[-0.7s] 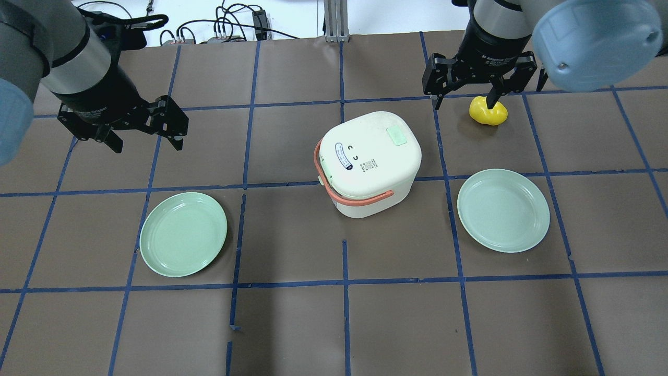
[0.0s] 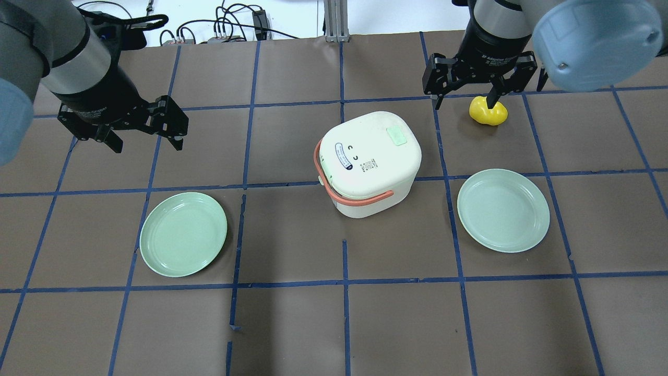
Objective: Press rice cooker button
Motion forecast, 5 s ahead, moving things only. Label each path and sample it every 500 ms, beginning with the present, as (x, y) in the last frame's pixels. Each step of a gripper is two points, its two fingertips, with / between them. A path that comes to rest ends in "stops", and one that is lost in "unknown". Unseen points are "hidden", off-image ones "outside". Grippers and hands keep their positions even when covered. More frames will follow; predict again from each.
robot's right gripper: (438, 105)/(487, 104) (438, 104)/(487, 104) (438, 104)/(487, 104) (438, 105)/(487, 105) (441, 106)/(466, 106) (419, 109)/(419, 109) (409, 115)/(409, 115) (402, 117)/(402, 117) (400, 123)/(400, 123) (398, 126)/(398, 126) (396, 127)/(396, 127)

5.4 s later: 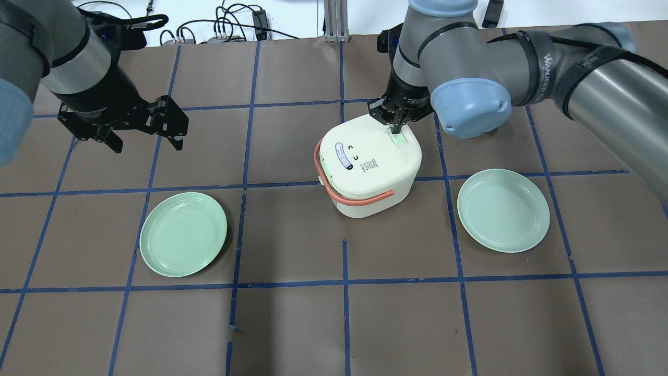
robot's right gripper: (396, 129)/(396, 129) (395, 129)/(396, 129) (397, 118)/(397, 118) (399, 106)/(422, 104) (419, 85)/(471, 85) (439, 86)/(492, 87) (443, 101)/(495, 102) (448, 102)/(501, 103) (452, 102)/(505, 103) (453, 112)/(508, 113) (453, 115)/(507, 116)

